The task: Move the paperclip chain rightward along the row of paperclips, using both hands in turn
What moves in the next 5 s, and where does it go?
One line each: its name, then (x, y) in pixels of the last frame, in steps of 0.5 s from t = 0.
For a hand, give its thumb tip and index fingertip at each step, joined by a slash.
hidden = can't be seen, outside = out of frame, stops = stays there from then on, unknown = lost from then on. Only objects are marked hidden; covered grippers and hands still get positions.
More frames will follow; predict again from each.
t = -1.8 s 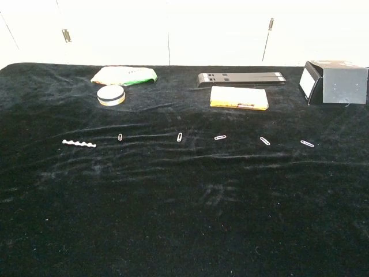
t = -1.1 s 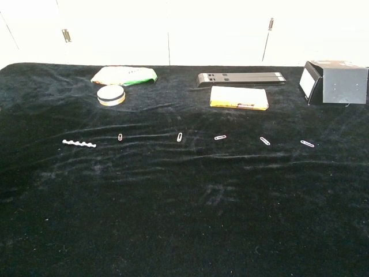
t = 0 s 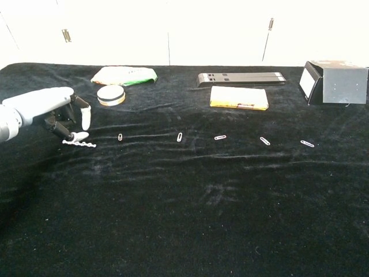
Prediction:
silver magnetic bead chain: (79, 144) (79, 144) (79, 144) (79, 145) (74, 144) (86, 129) (117, 119) (143, 128) (135, 130) (132, 126) (156, 126)
metal paperclip: (120, 137) (120, 137) (120, 137) (120, 137) (120, 137) (120, 137) (120, 137) (120, 137) (117, 133) (114, 130) (138, 130)
left robot hand: (88, 134)/(85, 129) (89, 140)/(88, 134) (90, 146)/(91, 139) (90, 149)/(89, 144) (87, 146)/(83, 141) (101, 129)/(95, 124) (131, 118)/(124, 113) (156, 126)/(149, 122) (148, 129)/(142, 125) (144, 124)/(138, 120) (168, 125)/(162, 121)

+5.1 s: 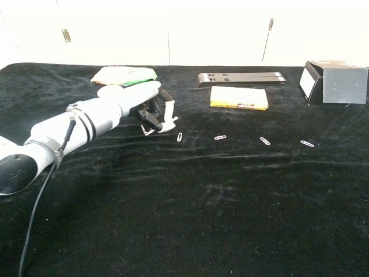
silver magnetic bead chain: (162, 126) (183, 122) (195, 131) (200, 135) (194, 132) (197, 133) (214, 149) (219, 164) (220, 176) stops
metal paperclip: (144, 130) (164, 125) (176, 134) (181, 137) (175, 132) (178, 133) (193, 147) (196, 160) (202, 165) stops
metal paperclip: (179, 137) (179, 137) (179, 137) (178, 136) (176, 133) (178, 134) (193, 148) (196, 162) (201, 166) stops
left robot hand: (175, 125)/(168, 121) (195, 122)/(189, 118) (208, 131)/(201, 127) (212, 136)/(206, 131) (207, 133)/(201, 128) (210, 135)/(204, 129) (228, 153)/(223, 146) (235, 169)/(228, 161) (224, 184)/(248, 133) (182, 148)/(210, 90) (110, 101)/(122, 46)

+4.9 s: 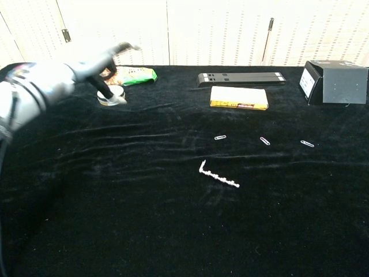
metal paperclip: (203, 165) (203, 165) (203, 165) (203, 165) (203, 165) (201, 166) (198, 171) (196, 175) stops
metal paperclip: (202, 167) (202, 167) (202, 167) (202, 167) (202, 167) (200, 168) (198, 173) (196, 178) stops
left robot hand: (126, 103)/(140, 49) (46, 92)/(50, 33) outside outside outside outside outside outside outside outside outside
right robot hand: outside outside outside (284, 171)/(272, 149) (250, 184)/(237, 158) (235, 185)/(222, 156) (230, 180)/(218, 153) (229, 177)/(216, 154) (230, 177)/(219, 160) (228, 175)/(220, 163) (226, 175)/(221, 167)

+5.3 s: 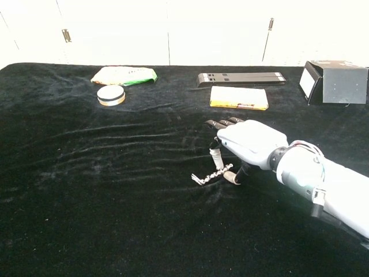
silver magnetic bead chain: (217, 174) (218, 169) (230, 155) (262, 136) (289, 128) (288, 134) (285, 136) (313, 145) (342, 196) (334, 200) (334, 200)
metal paperclip: (196, 178) (196, 172) (209, 157) (240, 137) (268, 129) (268, 135) (265, 137) (287, 145) (315, 198) (319, 209) (319, 209)
metal paperclip: (196, 180) (196, 175) (208, 159) (240, 139) (267, 131) (267, 137) (264, 138) (285, 146) (314, 200) (318, 211) (318, 211)
metal paperclip: (265, 141) (265, 141) (265, 141) (265, 141) (265, 141) (264, 141) (263, 140) (284, 147) (313, 201) (318, 212) (318, 212)
right robot hand: (225, 174)/(220, 169) (225, 170)/(222, 165) (238, 156)/(236, 150) (270, 138)/(267, 132) (296, 131)/(294, 124) (295, 136)/(293, 130) (292, 137)/(290, 133) (320, 147)/(318, 140) (354, 195)/(343, 179) (359, 190)/(320, 137) outside

